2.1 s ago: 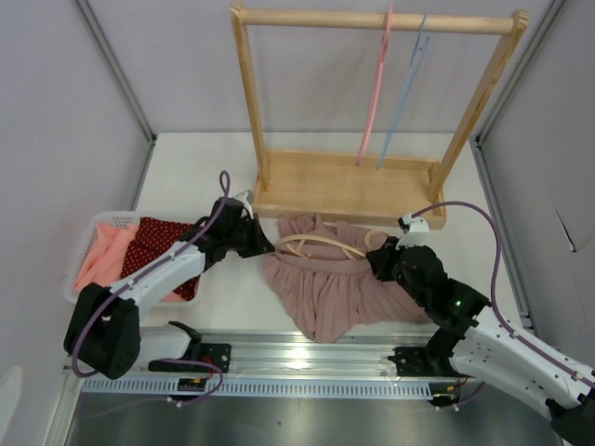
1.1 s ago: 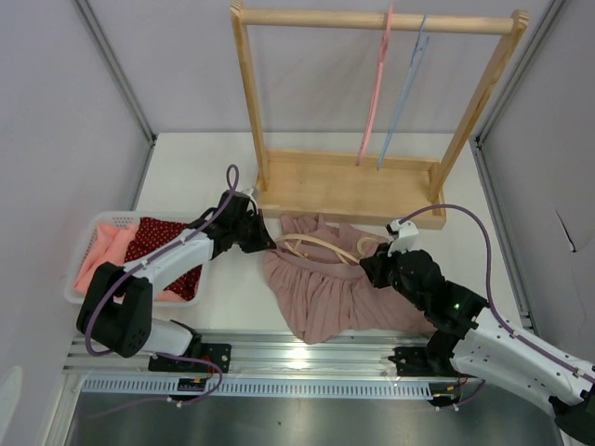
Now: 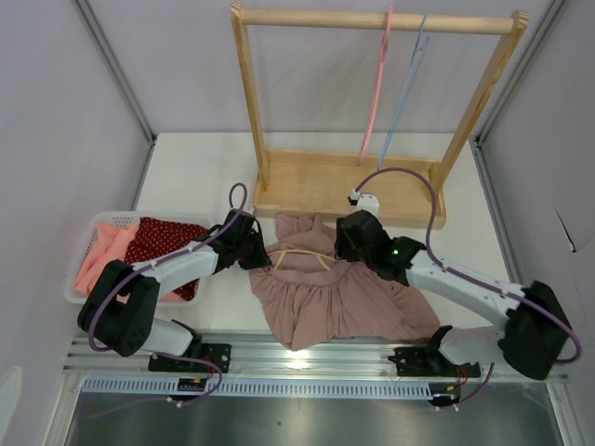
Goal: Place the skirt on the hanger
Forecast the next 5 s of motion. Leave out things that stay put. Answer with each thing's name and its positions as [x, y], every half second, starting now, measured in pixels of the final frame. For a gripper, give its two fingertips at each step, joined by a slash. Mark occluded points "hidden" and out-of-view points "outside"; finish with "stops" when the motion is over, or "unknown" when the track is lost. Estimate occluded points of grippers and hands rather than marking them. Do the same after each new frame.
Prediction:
beige hanger: [322, 258] [322, 258] [322, 258] [323, 257] [321, 258] [319, 256] [312, 262] [311, 265] [310, 263] stops
blue wire hanger: [404, 91] [411, 89] [410, 90] [408, 92] [402, 91] [402, 90] [408, 90] [405, 90] [408, 90] [415, 90] [418, 87]
robot's left gripper: [270, 263]/[270, 263] [271, 263]/[271, 263] [271, 260]/[271, 260] [274, 258]/[274, 258] [276, 261]/[276, 261] [275, 263]/[275, 263] [272, 270]/[272, 270] [273, 274]/[273, 274] [271, 272]/[271, 272] [263, 260]/[269, 259] [258, 265]/[269, 265]
robot's right gripper: [337, 245]/[352, 244] [331, 247]/[344, 247] [345, 253]/[345, 253] [350, 251]/[350, 251] [345, 247]/[345, 247] [338, 240]/[338, 240] [328, 243]/[331, 243] [322, 246]/[337, 245] [329, 253]/[331, 252] [327, 236]/[330, 236] [323, 239]/[325, 238]

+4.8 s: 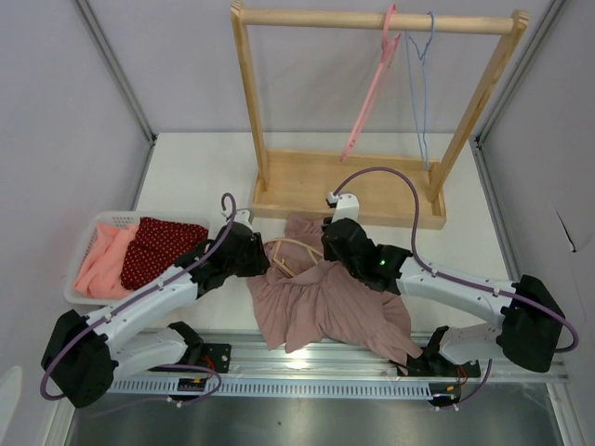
robot's left gripper: [257, 264]/[268, 263] [266, 251]/[277, 251] [268, 254]/[271, 254] [266, 249]/[266, 249] [276, 257]/[276, 257] [273, 250]/[273, 250] [270, 244]/[270, 244] [275, 257]/[275, 257] [267, 243]/[267, 243] [276, 265]/[276, 265] [264, 252]/[264, 252]
robot's right gripper: [324, 238]/[327, 237] [321, 240]/[324, 239] [321, 239]/[324, 238] [334, 240]/[336, 239] [337, 243]/[339, 242] [331, 242]/[334, 242] [335, 241]/[337, 240] [329, 242]/[331, 241] [333, 243]/[335, 242] [326, 243]/[328, 242] [330, 250]/[332, 249]

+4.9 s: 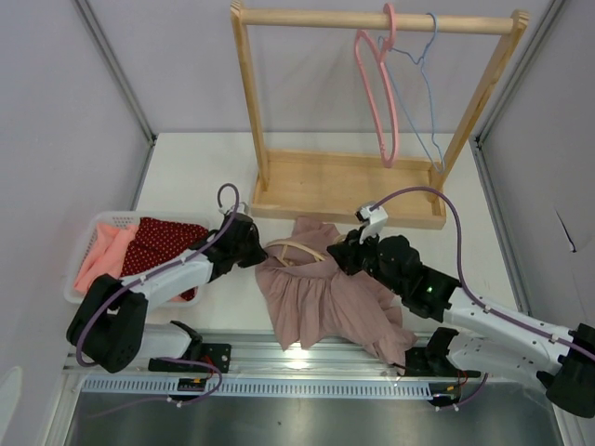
dusty pink pleated skirt: [332, 294] [333, 296] [335, 298] [330, 297] [323, 295] [318, 292] [309, 286] [299, 279] [296, 277] [304, 282] [308, 285]
beige hanger: [318, 257] [321, 263] [325, 267] [318, 266] [311, 264] [308, 262] [300, 257] [292, 251] [295, 244] [308, 245] [312, 243]
robot's left gripper: [265, 255]/[265, 255] [267, 254]/[267, 254] [271, 256]/[271, 256] [259, 250]/[259, 250] [246, 246]/[246, 246] [243, 240]/[243, 240] [257, 211]/[257, 211] [271, 208]/[271, 208] [272, 215]/[281, 219] [265, 205]/[285, 223] [287, 230]/[299, 252]
robot's right gripper: [328, 247]/[330, 247] [330, 259]/[332, 258] [337, 266]/[338, 265] [338, 268]/[339, 267] [333, 263]/[334, 263] [336, 266]/[338, 265] [304, 254]/[306, 252] [289, 222]/[291, 221] [295, 220]/[296, 219] [307, 227]/[308, 226] [315, 231]/[316, 230]

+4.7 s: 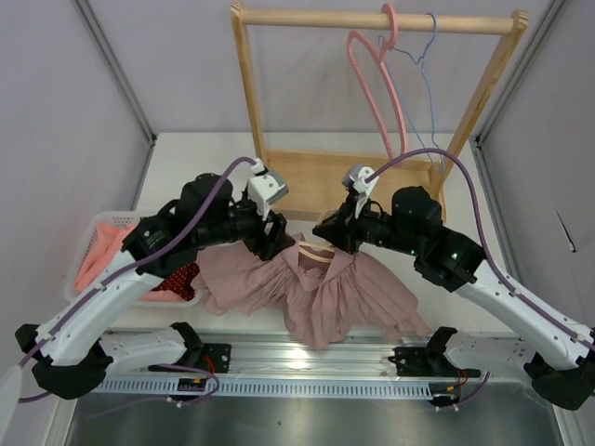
dusty pink pleated skirt: [310, 285] [307, 285] [305, 284] [283, 240] [278, 179] [280, 144] [284, 127] [288, 111] [297, 108] [297, 113] [286, 115]
beige hanger: [314, 248] [311, 239] [307, 230] [279, 191] [267, 126] [270, 84] [274, 69] [279, 53] [290, 52] [290, 52] [284, 53]
robot's left gripper: [279, 219]/[295, 241] [292, 238]/[302, 257] [282, 229]/[292, 242] [247, 197]/[263, 204] [228, 129]/[247, 135] [241, 80]/[256, 85] [244, 60]/[257, 66] [250, 55]/[264, 62] [274, 73]/[275, 73] [272, 71]/[278, 75] [226, 58]/[259, 68]
robot's right gripper: [314, 228]/[315, 227] [315, 225]/[316, 224] [319, 220]/[336, 205] [338, 209]/[361, 199] [350, 205]/[373, 198] [351, 204]/[375, 197] stops

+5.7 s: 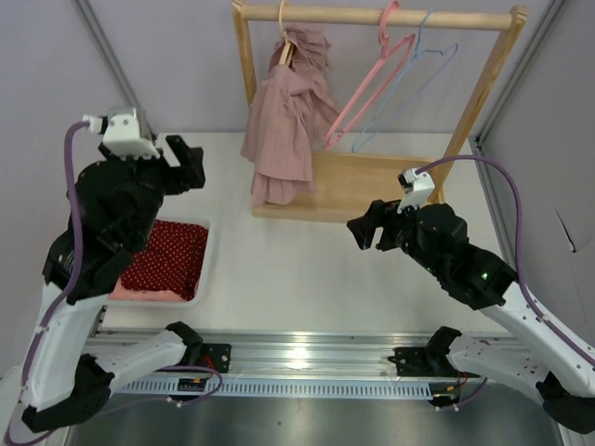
dark red polka-dot skirt: [165, 256] [165, 256] [165, 256] [165, 256] [168, 256] [185, 218] [240, 224] [309, 253] [312, 267] [313, 272] [313, 272]
robot's left gripper: [162, 150]/[202, 147] [167, 241]/[190, 228] [174, 248]/[193, 234] [173, 246]/[187, 235] [176, 224]/[176, 224] [144, 168]/[144, 168] [229, 170]/[229, 170] [299, 221]/[299, 221] [292, 248]/[298, 248] [282, 240]/[300, 240] [304, 265]/[317, 266]
robot's right gripper: [349, 222]/[375, 216] [343, 243]/[367, 238] [338, 248]/[361, 244] [339, 248]/[362, 243] [339, 250]/[363, 245] [334, 237]/[357, 232] [332, 228]/[356, 223] [343, 235]/[367, 231] [343, 265]/[365, 264] [338, 260]/[350, 259] [327, 254]/[337, 252]

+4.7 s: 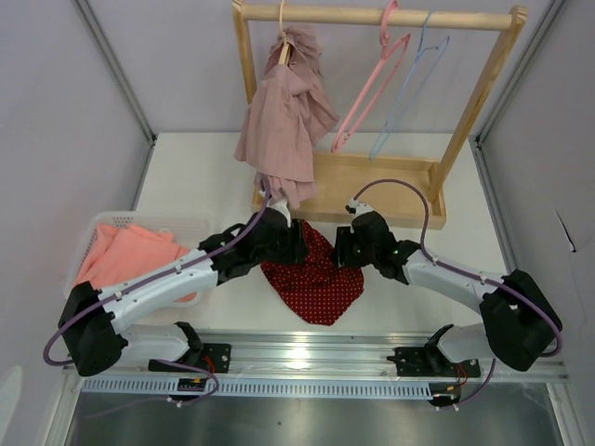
dark red polka-dot skirt: [313, 272] [313, 272] [315, 272] [315, 272] [315, 272] [315, 272] [308, 263] [302, 239] [328, 244] [311, 273] [315, 273]
robot's left gripper: [292, 249]/[307, 251] [309, 269]/[322, 271] [314, 273]/[331, 276] [314, 276]/[324, 278] [312, 273]/[324, 274] [308, 273]/[308, 273] [253, 236]/[253, 236] [222, 196]/[222, 196] [217, 196]/[217, 196] [241, 191]/[241, 191] [261, 203]/[261, 203]
robot's right gripper: [332, 257]/[344, 256] [327, 254]/[336, 253] [329, 254]/[333, 253] [330, 254]/[332, 254] [330, 254]/[331, 254] [331, 254]/[332, 254] [340, 230]/[341, 230] [382, 195]/[383, 194] [429, 203]/[430, 202] [375, 200]/[375, 200] [390, 194]/[390, 194]

